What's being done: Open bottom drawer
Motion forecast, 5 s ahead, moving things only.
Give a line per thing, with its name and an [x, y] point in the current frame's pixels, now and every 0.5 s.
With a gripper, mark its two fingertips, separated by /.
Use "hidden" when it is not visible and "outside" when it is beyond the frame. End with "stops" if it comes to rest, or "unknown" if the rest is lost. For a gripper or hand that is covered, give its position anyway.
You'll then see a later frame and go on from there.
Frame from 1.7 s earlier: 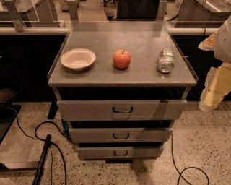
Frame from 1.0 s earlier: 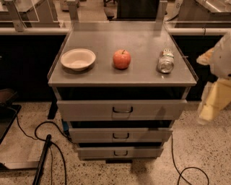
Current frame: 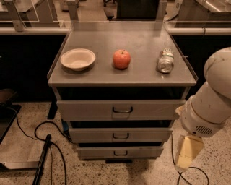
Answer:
robot gripper with yellow fingers: [177, 110]/[179, 170] [170, 124]/[173, 177] [164, 139]/[167, 184] [158, 150]/[160, 184] [154, 156]/[157, 184] [152, 160]/[153, 184] [150, 165]/[149, 184] [146, 164]/[143, 184] [144, 162]/[137, 184] [144, 160]/[133, 184] [145, 160]/[133, 184]

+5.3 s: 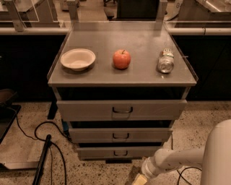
gray drawer with black handle: [120, 152] [120, 152] [120, 152] [120, 152] [120, 152] [120, 152] [120, 152] [120, 152] [120, 152] [120, 154] [120, 157]
robot gripper with yellow fingers: [143, 158]/[132, 184] [142, 156]/[131, 184] [140, 154]/[129, 184] [138, 150]/[127, 178] [138, 147]/[127, 174] [138, 146]/[128, 172] [138, 144]/[128, 170] [137, 144]/[127, 170] [136, 145]/[127, 171] [137, 148]/[128, 175] [140, 153]/[130, 181]

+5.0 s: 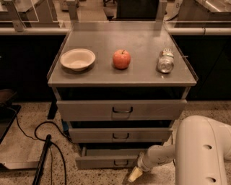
robot gripper with yellow fingers: [140, 153]/[130, 181] [140, 154]/[129, 182] [138, 154]/[129, 181] [139, 154]/[130, 182] [142, 157]/[132, 184] [143, 156]/[133, 184] [144, 152]/[135, 180] [143, 153]/[134, 181] [139, 153]/[131, 180] [138, 154]/[131, 182] [140, 158]/[133, 184]

